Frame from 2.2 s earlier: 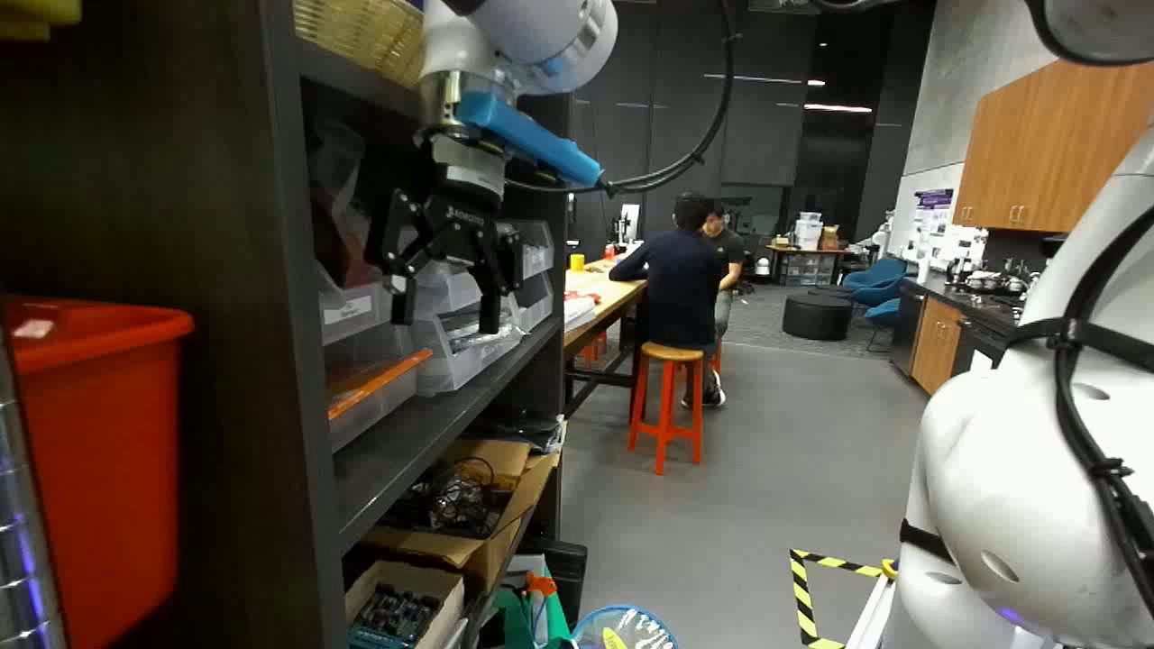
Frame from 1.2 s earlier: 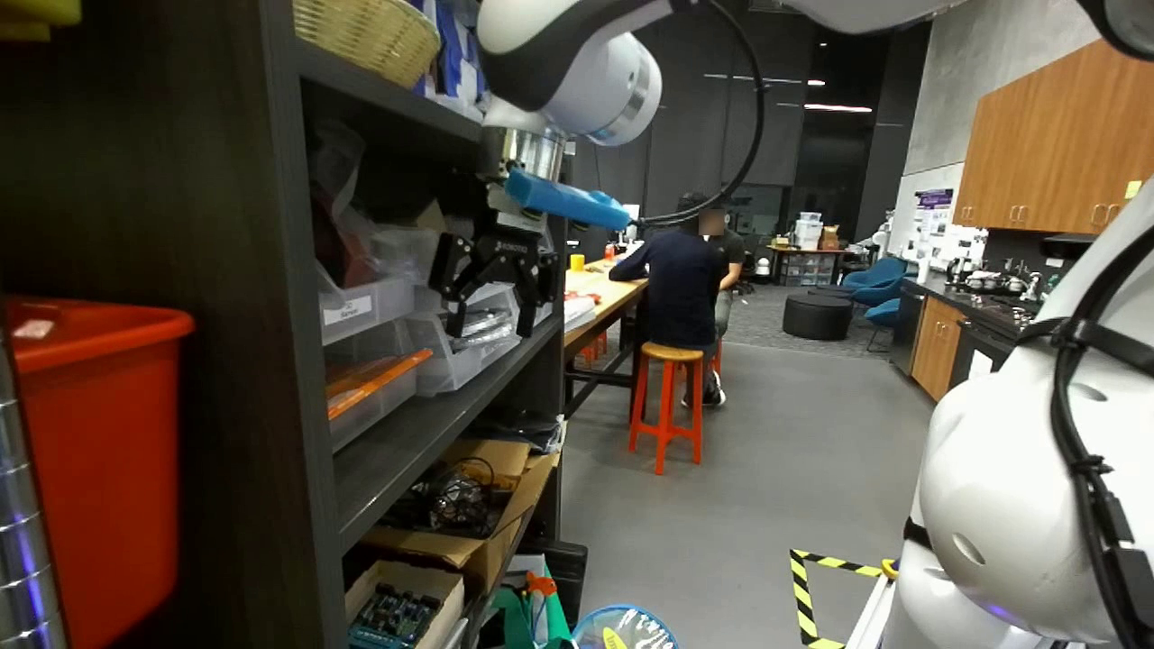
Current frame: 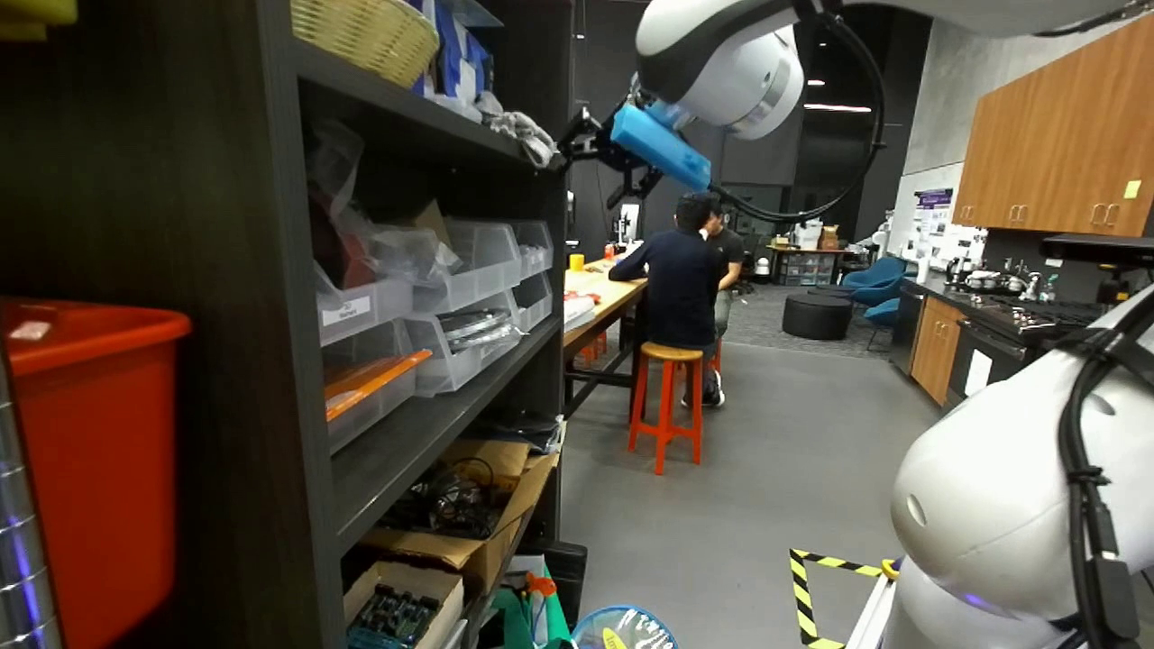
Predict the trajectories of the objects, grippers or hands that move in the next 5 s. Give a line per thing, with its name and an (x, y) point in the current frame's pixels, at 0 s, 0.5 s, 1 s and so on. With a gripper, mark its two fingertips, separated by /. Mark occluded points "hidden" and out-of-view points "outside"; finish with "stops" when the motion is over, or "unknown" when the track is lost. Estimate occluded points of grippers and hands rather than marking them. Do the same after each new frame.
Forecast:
gripper: (604, 210)/(557, 184) (589, 161)/(541, 132) (588, 163)/(539, 134) (593, 137)/(544, 106) (619, 132)/(569, 107) (616, 125)/(566, 99) (624, 130)/(572, 100) (608, 102)/(561, 60) (561, 118)/(514, 75) (551, 125)/(507, 85) (556, 137)/(515, 101)

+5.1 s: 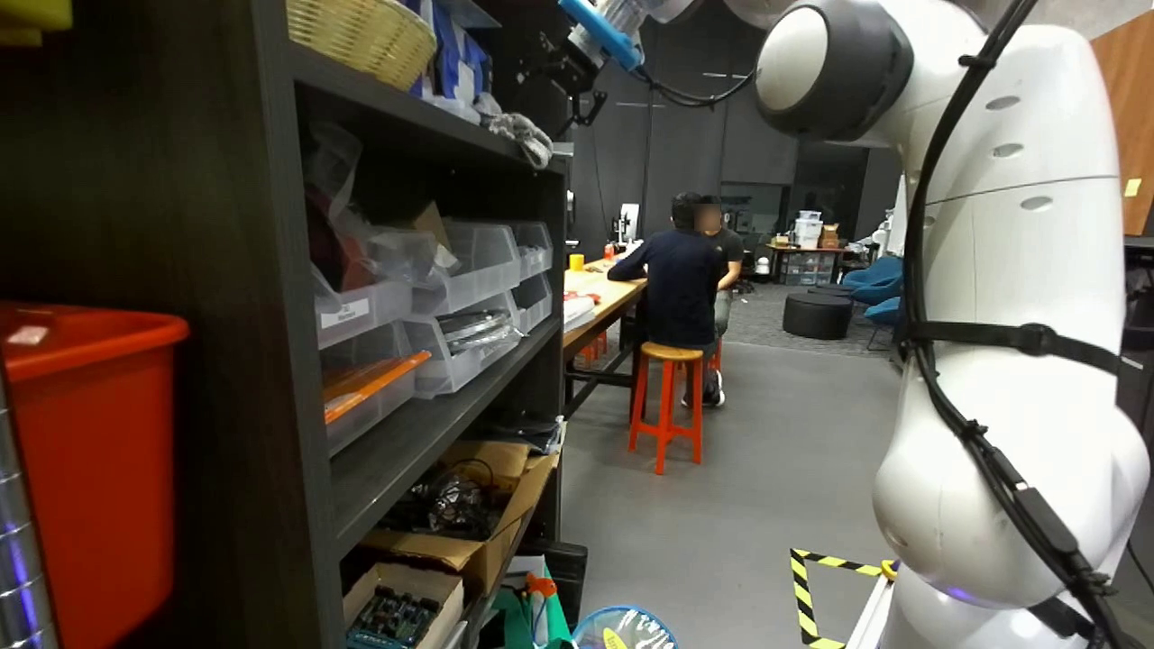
gray knitted plush toy: (517, 133) (517, 133) (517, 133) (517, 134) (518, 135) (519, 137) (517, 134) (513, 131) (512, 127) (525, 126) (548, 130)
gripper: (556, 138)/(516, 102) (553, 146)/(513, 112) (548, 153)/(509, 120) (548, 155)/(508, 122) (533, 152)/(499, 116) (531, 158)/(502, 127) (534, 155)/(522, 143) (518, 140)/(514, 136) (512, 130)/(509, 125) (532, 126)/(530, 121) (560, 125)/(558, 119)

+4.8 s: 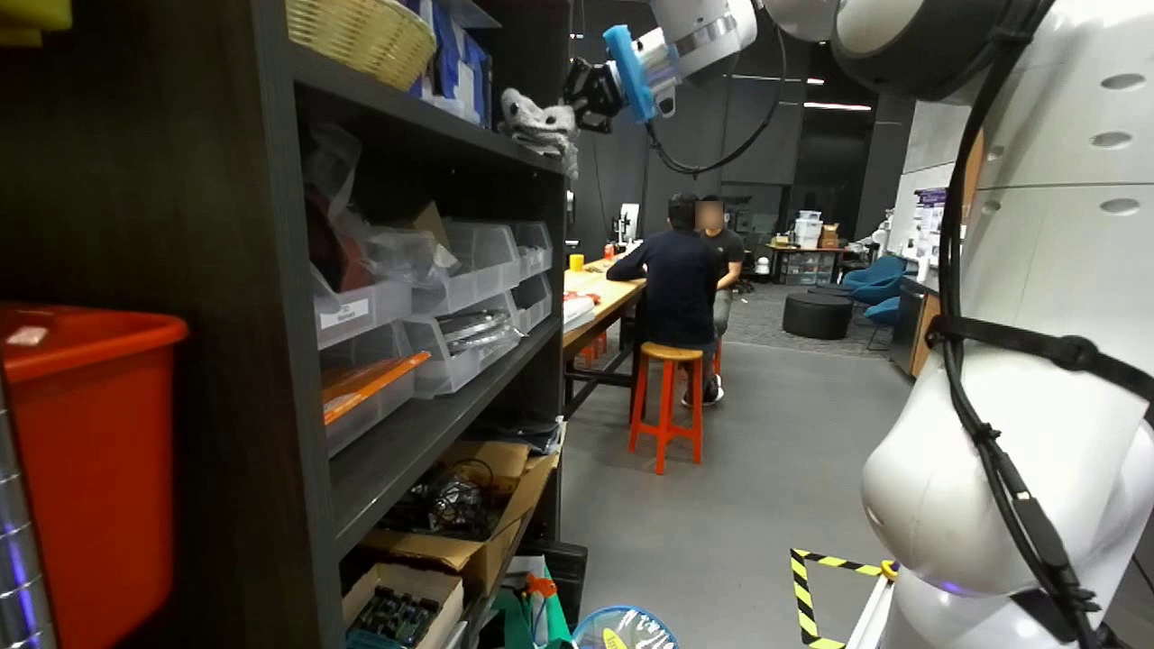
gray knitted plush toy: (541, 126) (558, 136) (553, 143) (548, 146) (568, 139) (589, 142) (584, 160) (566, 167) (554, 169) (549, 171) (544, 176)
gripper: (550, 124)/(548, 119) (569, 128)/(567, 123) (562, 137)/(560, 131) (554, 141)/(552, 136) (581, 133)/(580, 128) (604, 139)/(603, 134) (599, 156)/(598, 150) (577, 161)/(576, 156) (561, 153)/(559, 148) (547, 153)/(545, 148) (541, 152)/(538, 146)

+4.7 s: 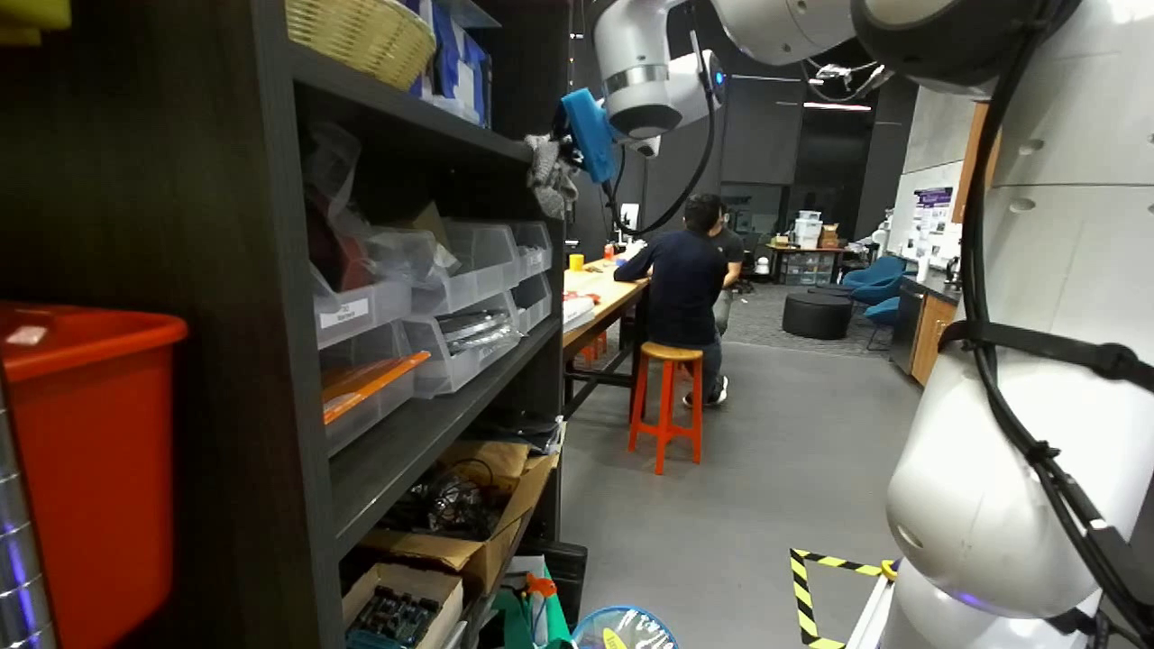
gray knitted plush toy: (548, 171) (540, 180) (507, 200) (503, 211) (513, 211) (545, 211) (572, 182) (572, 155) (543, 157) (539, 162) (535, 168)
gripper: (545, 152)/(543, 146) (539, 157)/(537, 152) (522, 184)/(519, 179) (511, 189)/(508, 184) (522, 192)/(519, 188) (561, 191)/(559, 186) (585, 159)/(583, 154) (584, 130)/(583, 124) (546, 131)/(545, 125) (529, 138)/(527, 132) (526, 144)/(523, 138)

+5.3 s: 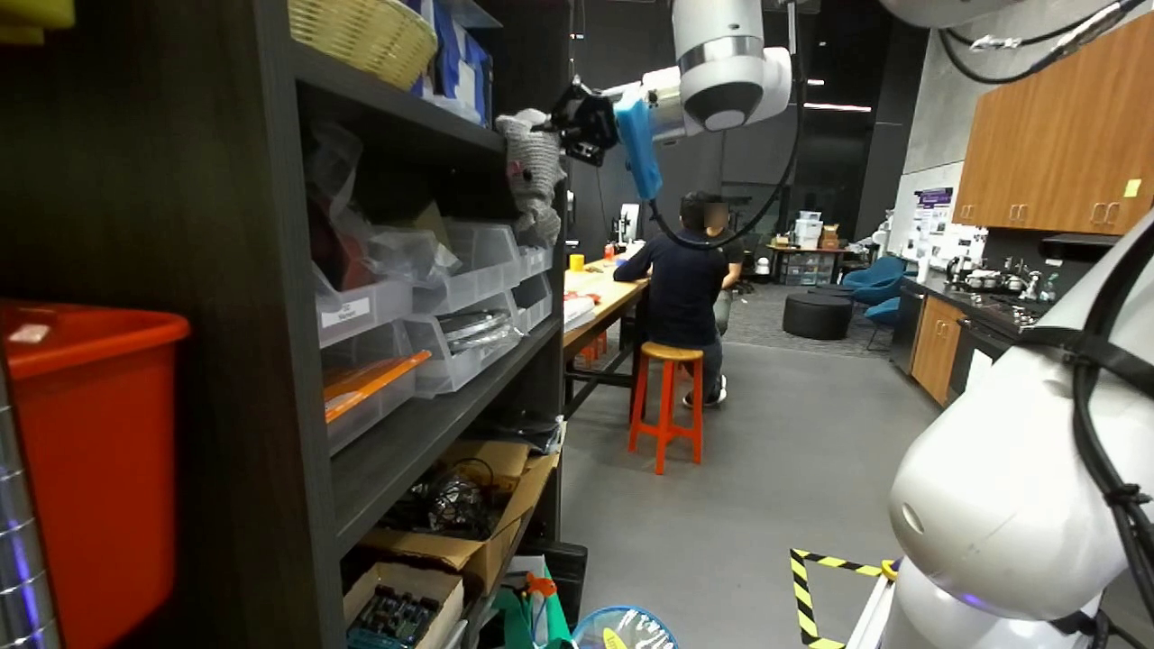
gray knitted plush toy: (532, 171) (537, 178) (523, 175) (508, 172) (498, 179) (499, 170) (525, 130) (549, 134) (573, 137) (591, 138) (577, 150)
gripper: (531, 141)/(529, 135) (538, 150)/(535, 145) (520, 134)/(517, 129) (492, 142)/(488, 137) (479, 151)/(474, 147) (484, 133)/(480, 128) (519, 86)/(515, 80) (541, 115)/(537, 110) (578, 101)/(575, 96) (597, 106)/(595, 101) (583, 117)/(580, 113)

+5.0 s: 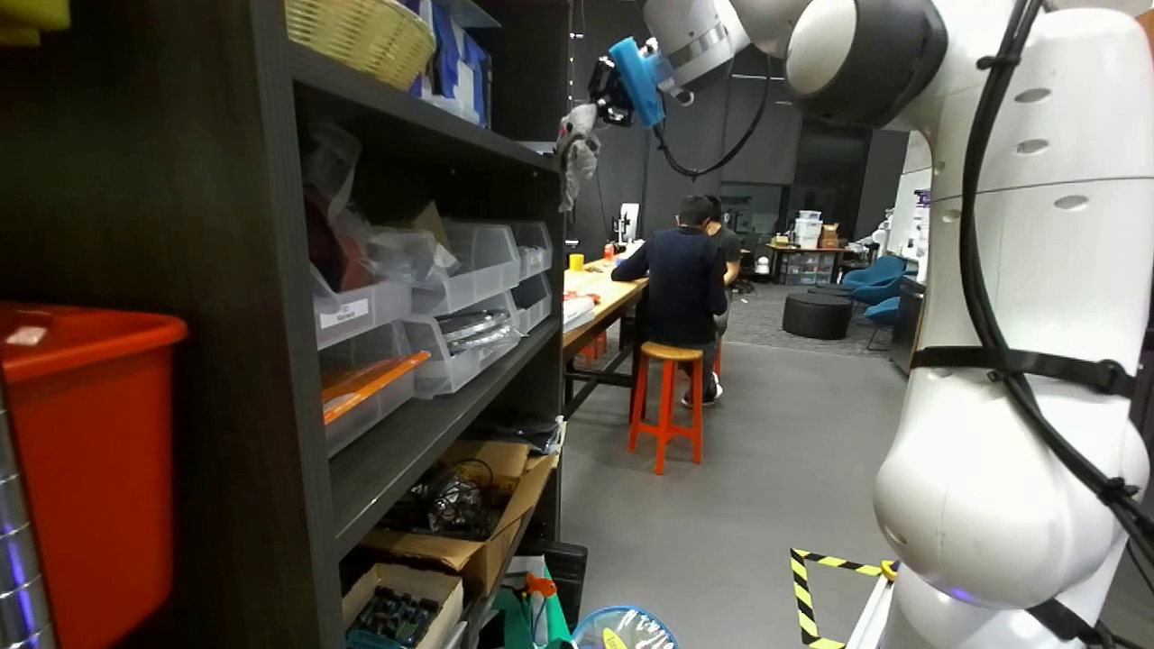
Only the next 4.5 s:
gray knitted plush toy: (577, 150) (567, 161) (563, 167) (555, 173) (547, 173) (539, 175) (535, 179) (527, 181) (518, 182) (508, 183)
gripper: (583, 117)/(580, 113) (566, 134)/(563, 130) (558, 145)/(555, 141) (545, 149)/(542, 145) (538, 147)/(534, 143) (531, 151)/(527, 147) (523, 153)/(519, 149) (514, 156)/(510, 152) (502, 153)/(498, 148) (492, 155)/(487, 150)

